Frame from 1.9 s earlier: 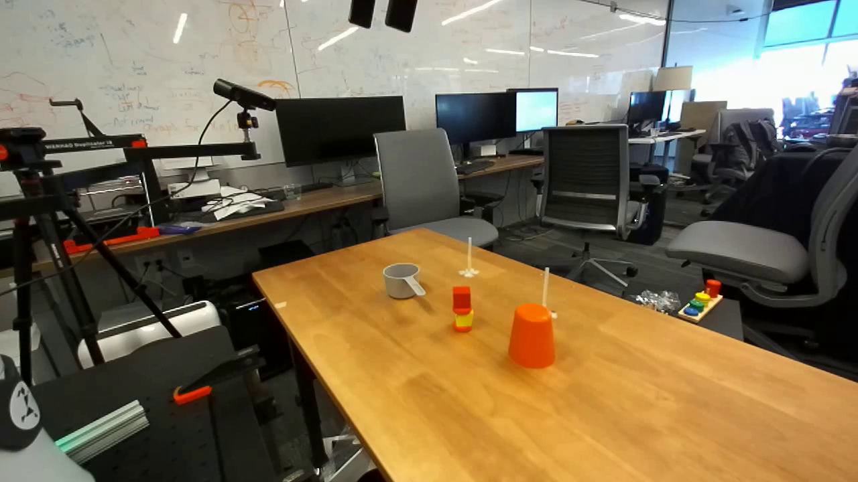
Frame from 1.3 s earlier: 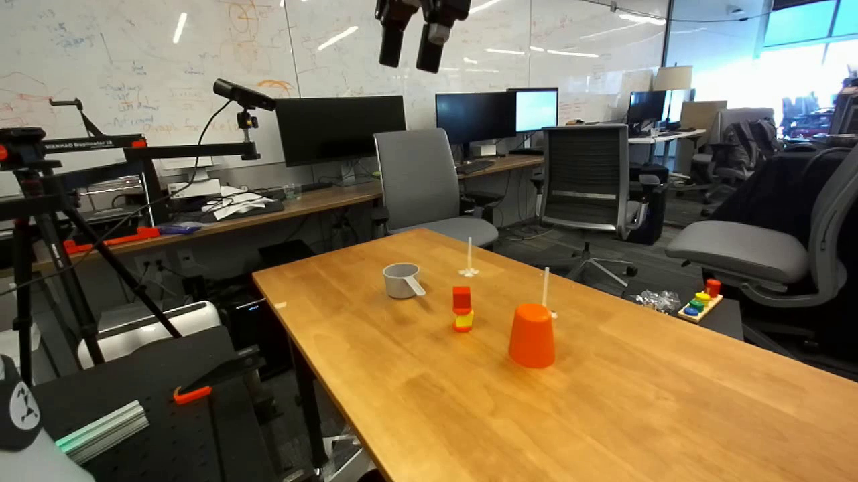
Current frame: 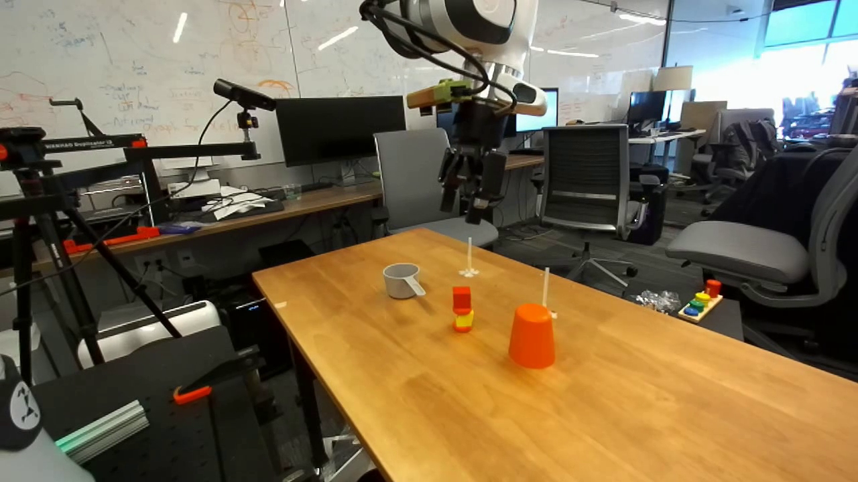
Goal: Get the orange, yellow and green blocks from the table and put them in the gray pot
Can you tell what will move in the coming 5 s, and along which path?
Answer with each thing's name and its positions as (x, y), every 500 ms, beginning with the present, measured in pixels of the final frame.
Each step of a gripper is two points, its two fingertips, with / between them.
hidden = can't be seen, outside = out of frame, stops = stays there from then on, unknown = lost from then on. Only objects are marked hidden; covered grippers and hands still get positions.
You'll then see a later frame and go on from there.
gripper: (473, 224)/(447, 214) (468, 230)/(438, 222) (439, 242)/(400, 237) (463, 216)/(419, 218) (471, 219)/(434, 218) (457, 218)/(413, 215) (452, 208)/(404, 205) (468, 213)/(421, 211) (466, 196)/(420, 193) (461, 212)/(421, 204) (454, 231)/(416, 219)

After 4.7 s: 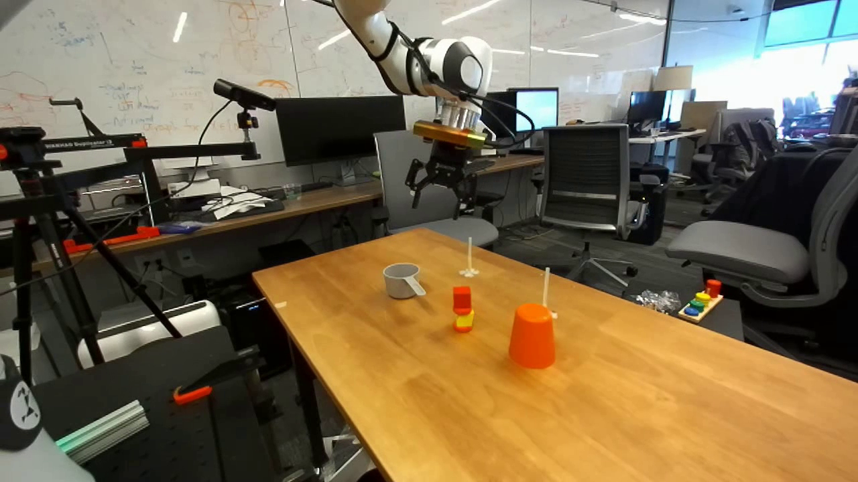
orange block: (461, 297) (461, 297) (461, 297) (461, 297) (461, 297) (461, 297) (461, 297) (461, 297) (460, 297) (452, 283) (440, 260)
gripper: (455, 220)/(417, 210) (458, 234)/(419, 221) (495, 223)/(450, 220) (505, 207)/(460, 212) (489, 250)/(446, 249) (482, 265)/(439, 261) (482, 281)/(438, 275) (480, 291)/(437, 284) (472, 297)/(447, 292) (471, 297)/(454, 294) (448, 260)/(432, 258)

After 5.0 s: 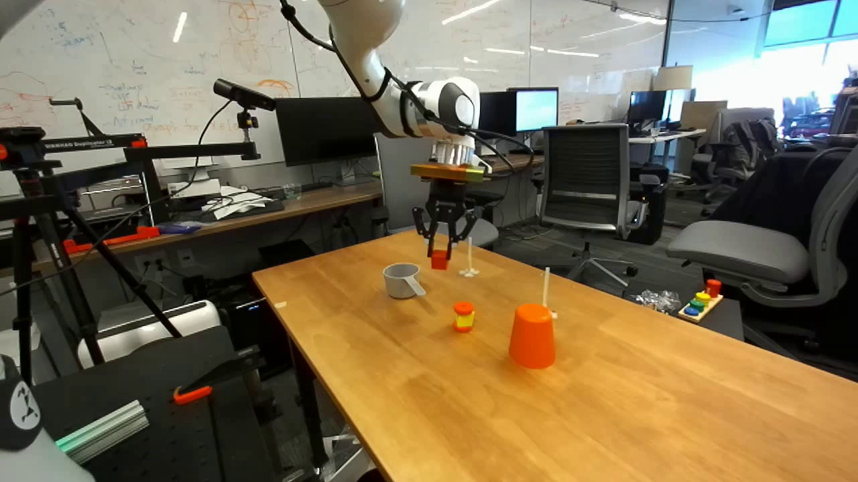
orange block: (440, 260) (417, 242) (404, 256) (398, 280) stops
gripper: (448, 260)/(432, 258) (425, 241)/(410, 239) (412, 254)/(397, 251) (417, 254)/(387, 248) (439, 245)/(403, 238) (464, 257)/(425, 249) (469, 276)/(430, 265) (472, 291)/(431, 278) (478, 297)/(437, 283) (479, 304)/(437, 290) (478, 310)/(437, 295)

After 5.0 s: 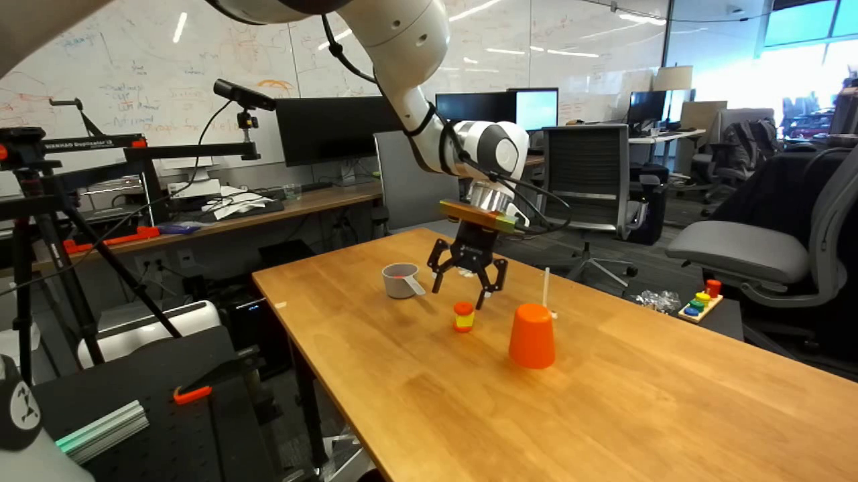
orange disc: (463, 309) (448, 315) (436, 320) stops
gripper: (478, 310)/(437, 295) (466, 311)/(448, 304) (462, 308)/(456, 305) (468, 298)/(437, 288) (488, 281)/(440, 274) (510, 281)/(463, 280) (488, 284)/(448, 278) (489, 291)/(448, 283) (487, 308)/(446, 298) (483, 318)/(442, 306) (472, 320)/(452, 314)

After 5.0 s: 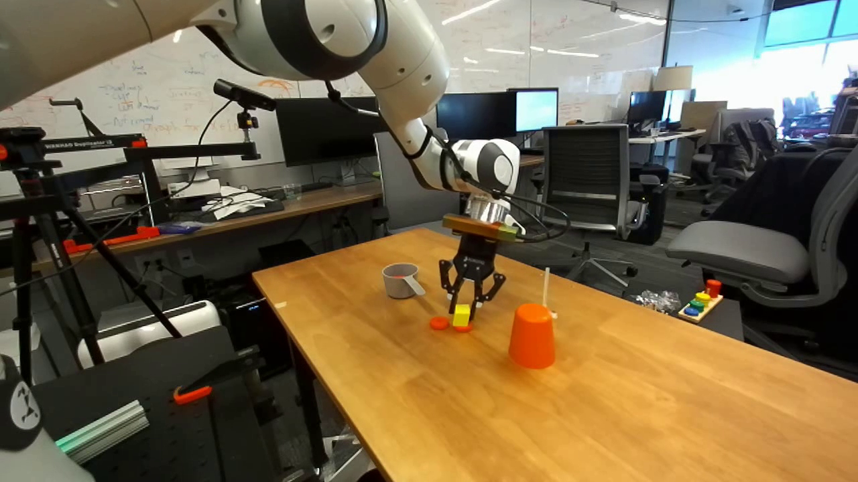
yellow block: (461, 316) (460, 311) (447, 272) (429, 238) (409, 240) (405, 269) stops
gripper: (472, 320)/(452, 314) (470, 316)/(455, 312) (460, 277)/(446, 275) (438, 240)/(425, 238) (415, 240)/(403, 238) (411, 253)/(393, 248) (428, 244)/(392, 236) (453, 222)/(415, 215) (497, 219)/(452, 211) (507, 236)/(459, 223) (523, 238)/(475, 226)

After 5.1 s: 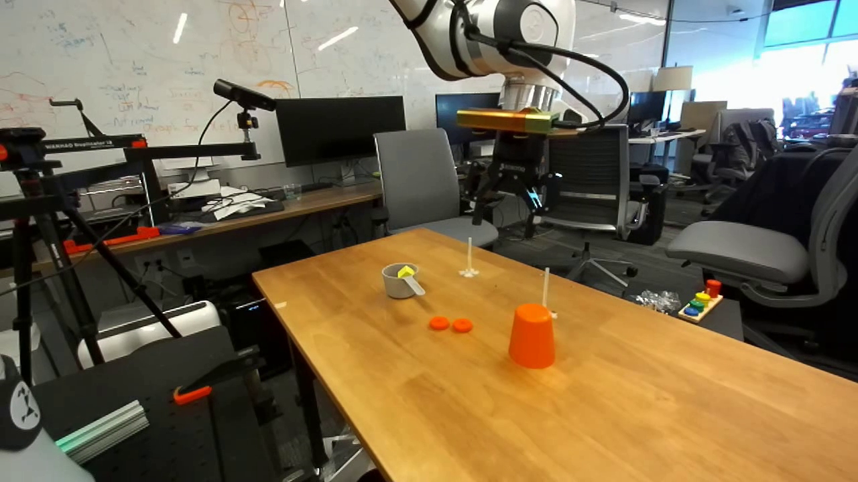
orange cup: (532, 336) (532, 336) (532, 336) (532, 336) (532, 336) (532, 336) (532, 336) (536, 337) (545, 320) (563, 297) (581, 275)
gripper: (528, 239)/(480, 227) (551, 260)/(501, 244) (555, 301)/(506, 280) (562, 311)/(515, 289) (553, 313)/(510, 293) (557, 317)/(515, 297) (551, 326)/(511, 303) (547, 333)/(520, 315) (558, 319)/(530, 301) (569, 263)/(540, 249) (582, 246)/(555, 230)

